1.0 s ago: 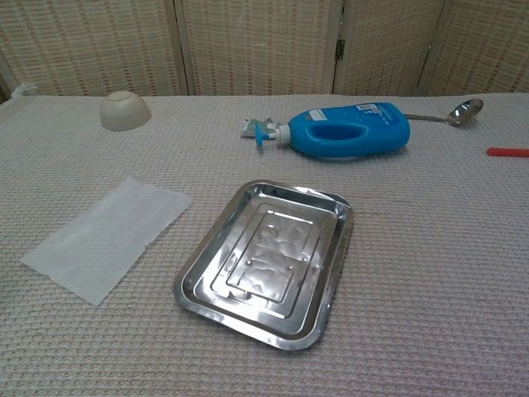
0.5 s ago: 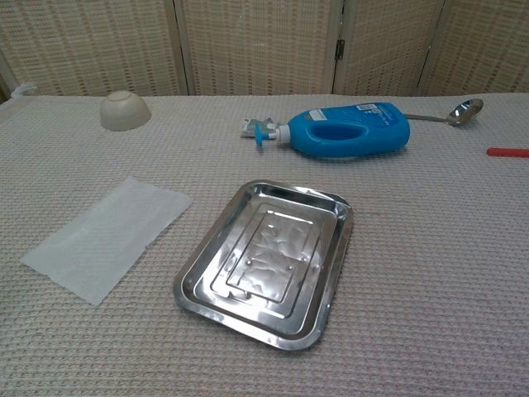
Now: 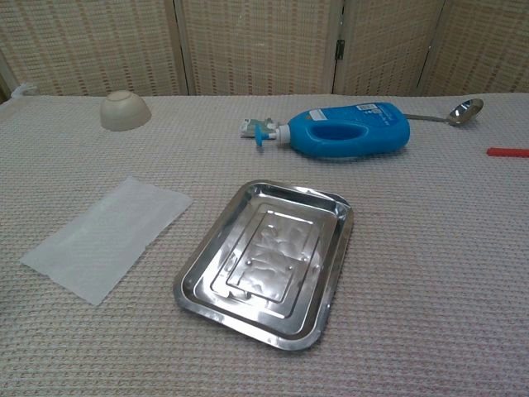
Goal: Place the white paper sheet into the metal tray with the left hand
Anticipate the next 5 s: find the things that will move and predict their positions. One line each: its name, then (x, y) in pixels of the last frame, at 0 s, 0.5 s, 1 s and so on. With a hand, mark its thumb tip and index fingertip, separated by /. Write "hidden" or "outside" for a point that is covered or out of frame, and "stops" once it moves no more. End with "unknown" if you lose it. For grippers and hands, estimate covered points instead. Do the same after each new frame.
white paper sheet: (108, 237) (108, 237) (108, 237) (108, 237) (112, 233) (117, 216) (125, 196) (187, 230) (236, 263) (263, 263) (275, 249)
left robot hand: outside (16, 273)/(36, 236) (30, 292)/(54, 254) (53, 292)/(76, 258) (75, 279)/(86, 256) (79, 246)/(88, 246) (80, 226)/(91, 232) (150, 257)/(161, 264) (220, 298)/(232, 304) (250, 298)/(264, 304) (259, 286)/(277, 286)

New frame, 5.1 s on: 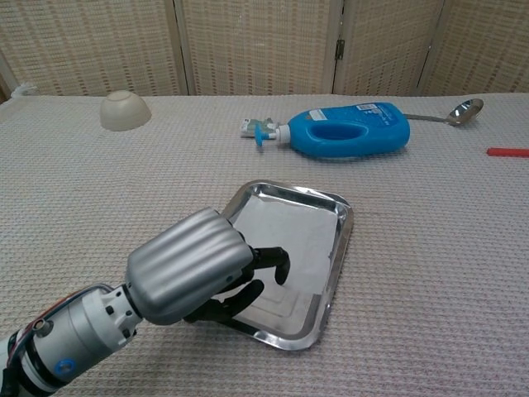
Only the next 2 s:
white paper sheet: (277, 246) (271, 252) (264, 261) stops
left robot hand: (260, 284)/(280, 282) (250, 297)/(293, 250) (234, 308)/(298, 230) (163, 267)/(222, 175) outside

